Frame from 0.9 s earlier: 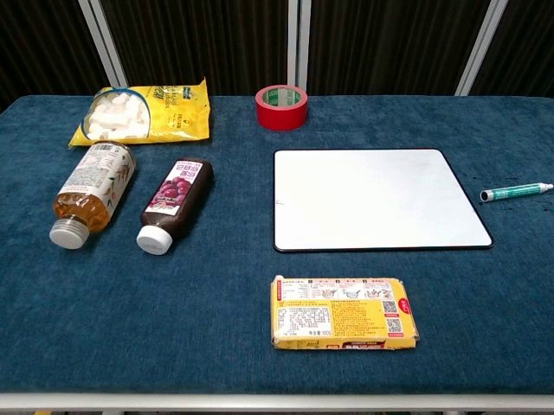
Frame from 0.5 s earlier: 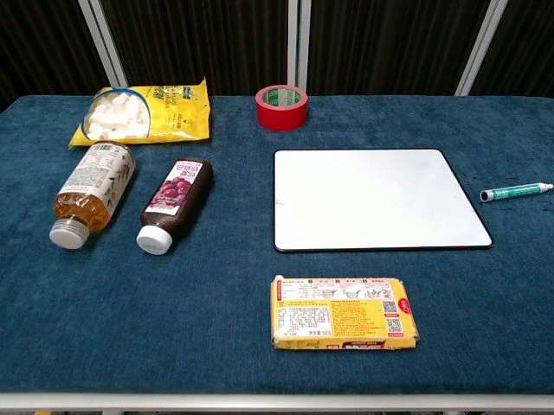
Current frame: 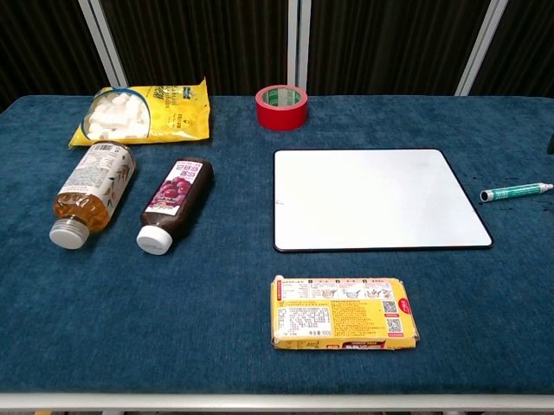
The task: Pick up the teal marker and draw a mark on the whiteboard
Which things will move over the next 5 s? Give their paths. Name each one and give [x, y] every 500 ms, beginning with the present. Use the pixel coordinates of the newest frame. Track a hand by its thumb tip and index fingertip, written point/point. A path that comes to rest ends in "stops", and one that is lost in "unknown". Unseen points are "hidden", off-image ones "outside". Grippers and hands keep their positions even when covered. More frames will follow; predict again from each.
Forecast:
teal marker: [517, 191] [517, 191] [515, 190] [507, 182] [448, 159] [369, 151] [334, 156] [334, 154] [373, 141] [340, 151] [335, 159]
black and silver robot hand: outside [510, 200]/[490, 177] [502, 199]/[488, 183] [491, 191]/[480, 177] [438, 155]/[432, 139] [367, 134]/[368, 118] [335, 136]/[338, 122] [334, 135]/[339, 122] [375, 122]/[379, 109] [339, 132]/[343, 119] [331, 141]/[335, 127]

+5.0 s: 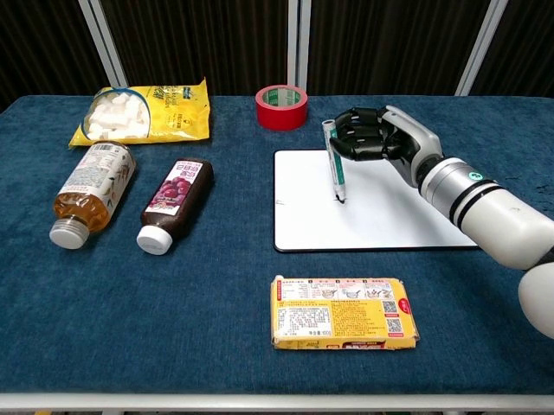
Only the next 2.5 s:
teal marker: [335, 160] [391, 131] [492, 129] [505, 165] [513, 187] [512, 187]
black and silver robot hand: [331, 142]/[334, 127] [387, 118]/[388, 100] [474, 138]/[462, 123] [495, 175]/[479, 160] [507, 196]/[489, 182] outside

